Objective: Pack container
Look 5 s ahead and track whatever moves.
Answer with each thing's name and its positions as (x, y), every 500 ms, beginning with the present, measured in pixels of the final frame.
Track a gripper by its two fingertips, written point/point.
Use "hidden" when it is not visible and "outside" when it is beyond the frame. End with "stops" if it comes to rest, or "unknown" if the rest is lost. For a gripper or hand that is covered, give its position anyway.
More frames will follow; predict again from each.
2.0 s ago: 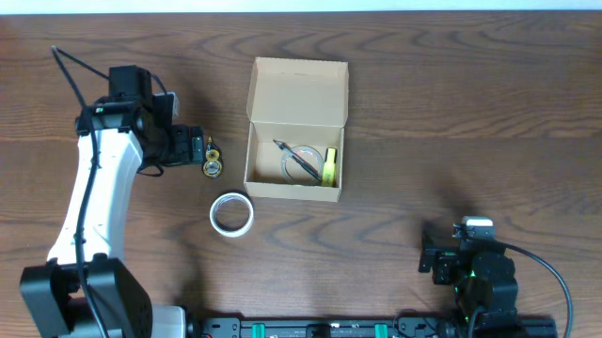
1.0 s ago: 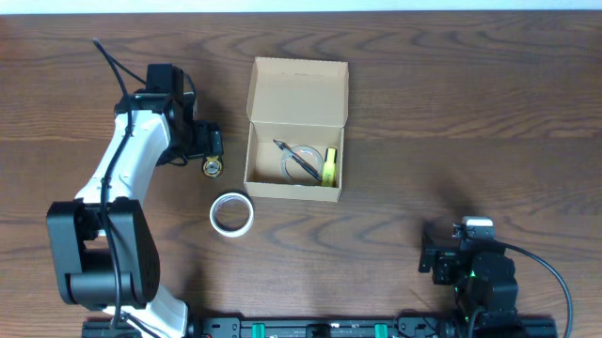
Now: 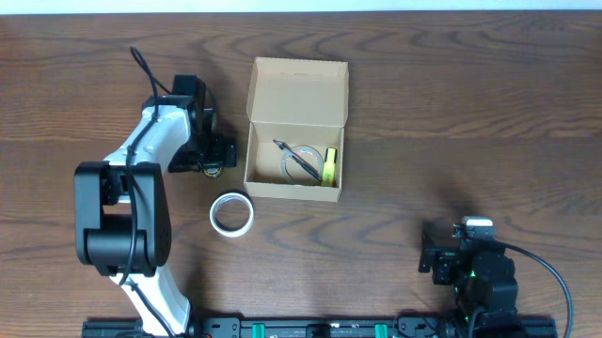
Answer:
yellow correction tape dispenser: (213, 160) (213, 160) (213, 160) (213, 160) (212, 159) (206, 150) hidden hidden hidden hidden (293, 171)
robot's left gripper: (191, 168)/(232, 165) (195, 173)/(228, 172) (195, 167)/(228, 165) (198, 167)/(225, 164) (203, 165)/(219, 163) (196, 155)/(213, 153) (201, 136)/(220, 135) (262, 143)/(280, 147) (283, 164)/(300, 168) (282, 163)/(305, 168) (283, 139)/(308, 145)

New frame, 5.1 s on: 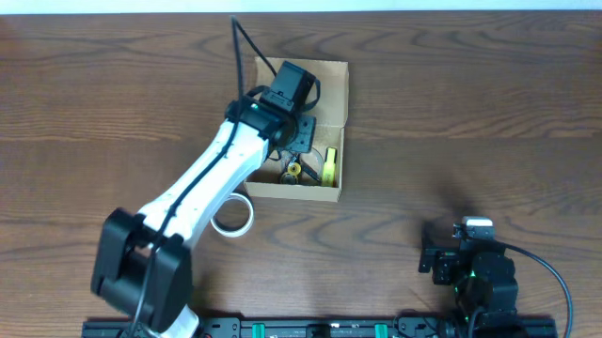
white tape roll: (231, 214) (231, 214) (231, 214) (231, 214) (233, 215) (241, 218) (218, 216) (244, 145) (273, 129) (298, 150) (299, 164)
robot's left gripper: (280, 129)/(306, 134) (203, 165)/(235, 155) (207, 220)/(230, 200) (218, 240)/(235, 219) (226, 245)/(238, 231) (228, 236)/(229, 235) (204, 235)/(204, 234) (203, 143)/(205, 141) (260, 138)/(262, 138) (279, 156)/(280, 156) (277, 165)/(282, 165)

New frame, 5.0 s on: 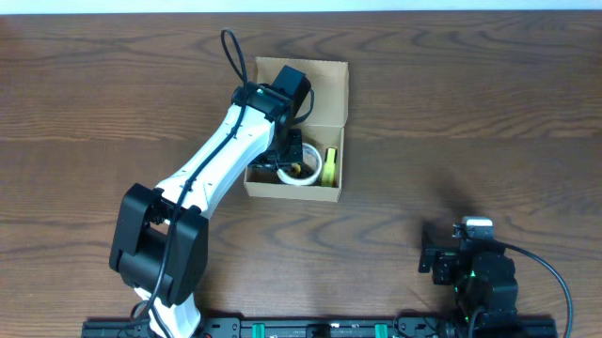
robot's left gripper: (277, 165)/(282, 165) (273, 155)/(289, 155) (258, 122)/(304, 120) (208, 101)/(264, 91) (202, 103)/(259, 92) (192, 112)/(249, 101) (202, 107)/(259, 97) (166, 92)/(187, 81) (180, 82)/(180, 82) (210, 95)/(210, 94) (232, 103)/(232, 102)
robot's right gripper: (425, 233)/(474, 233) (425, 233)/(474, 233) (425, 233)/(474, 233) (425, 233)/(474, 233) (425, 233)/(474, 233) (430, 211)/(477, 219) (416, 206)/(460, 211) (416, 132)/(430, 132) (408, 124)/(408, 124) (387, 123)/(387, 123) (367, 107)/(367, 107)

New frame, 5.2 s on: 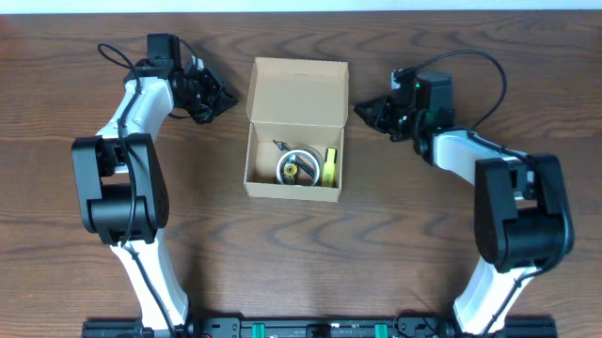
cardboard box with lid: (296, 130) (297, 128) (299, 126) (298, 140) (293, 161) stops
robot's left gripper: (236, 100)/(236, 99) (258, 99)/(259, 98) (261, 94)/(262, 94) (255, 100)/(256, 100) (248, 112)/(248, 112) (230, 101)/(231, 101) (220, 94)/(221, 94) (200, 95)/(212, 93) (168, 100)/(213, 91) (133, 116)/(187, 111) (125, 176)/(183, 172)
robot's right gripper: (355, 107)/(355, 107) (342, 100)/(342, 100) (338, 97)/(338, 97) (342, 93)/(342, 93) (322, 118)/(322, 118) (300, 167)/(300, 167) (303, 178)/(303, 178) (291, 175)/(313, 161) (322, 172)/(359, 148) (411, 200)/(459, 177) (431, 212)/(487, 193)

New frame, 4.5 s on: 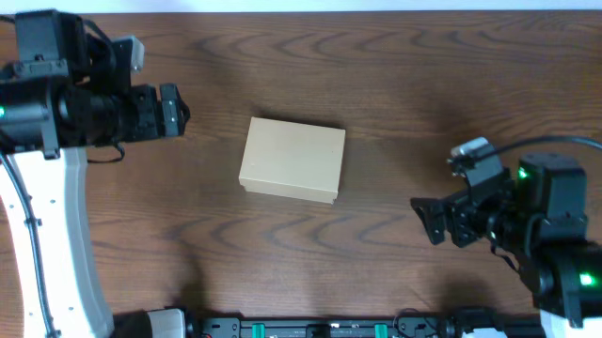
robot's left gripper: (133, 119)/(187, 114) (122, 175)/(181, 171) (106, 173)/(168, 167) (93, 173)/(157, 164) (134, 196)/(188, 193) (146, 207)/(197, 207) (153, 212)/(202, 214) (149, 216)/(197, 216) stops
robot's right gripper: (413, 201)/(462, 179) (432, 211)/(487, 192) (433, 210)/(488, 192) (432, 210)/(488, 192) (433, 210)/(489, 192) (433, 210)/(489, 192) (433, 210)/(489, 192) (433, 210)/(489, 192) (433, 210)/(489, 192) (422, 222)/(474, 201) (410, 237)/(456, 217)

